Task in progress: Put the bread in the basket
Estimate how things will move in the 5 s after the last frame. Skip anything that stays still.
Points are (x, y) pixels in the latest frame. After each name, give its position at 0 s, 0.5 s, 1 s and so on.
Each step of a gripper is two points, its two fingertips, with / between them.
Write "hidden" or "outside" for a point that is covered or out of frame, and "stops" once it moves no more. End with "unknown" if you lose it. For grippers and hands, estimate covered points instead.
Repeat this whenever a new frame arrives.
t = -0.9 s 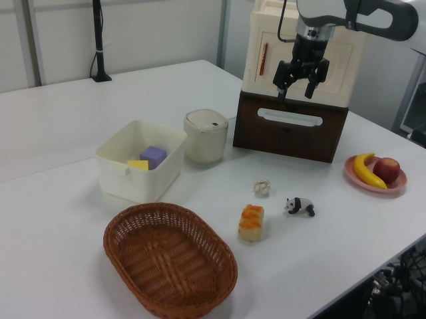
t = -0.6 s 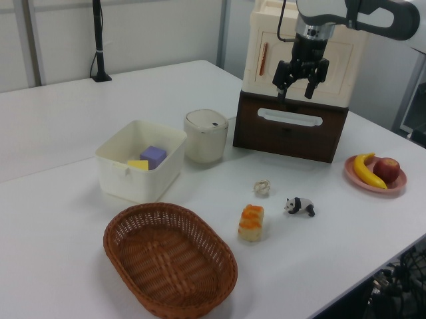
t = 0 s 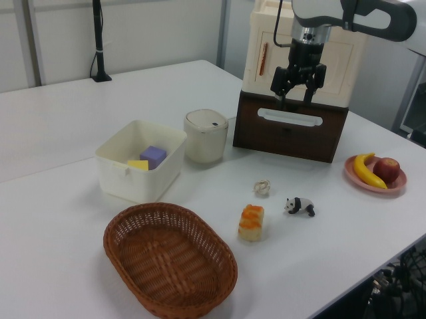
bread roll: (251, 223) (251, 223) (251, 223) (251, 223) (251, 223) (251, 223) (251, 223) (251, 223) (254, 223) (248, 214) (223, 181)
gripper: (306, 104)/(281, 109) (302, 113)/(275, 117) (293, 125)/(263, 126) (284, 146)/(252, 144) (281, 175)/(248, 176) (276, 191)/(243, 192) (271, 203)/(239, 205) (271, 216)/(240, 221) (264, 224)/(247, 226) (251, 216)/(247, 216) (225, 181)/(222, 181)

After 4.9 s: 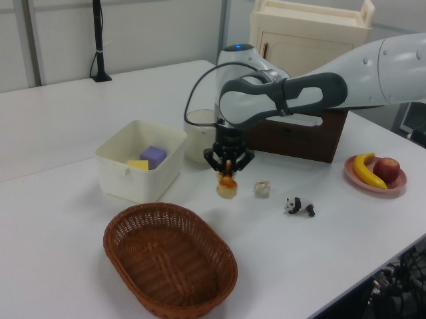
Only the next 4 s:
bread roll: (227, 181) (195, 185) (188, 223) (185, 243) stops
gripper: (229, 182)/(225, 182) (197, 185)/(193, 185) (178, 207)/(168, 210) (191, 204)/(156, 215) (204, 170)/(173, 182) (255, 134)/(228, 147) (293, 113)/(270, 127) (299, 107)/(274, 116) (298, 108)/(274, 116)

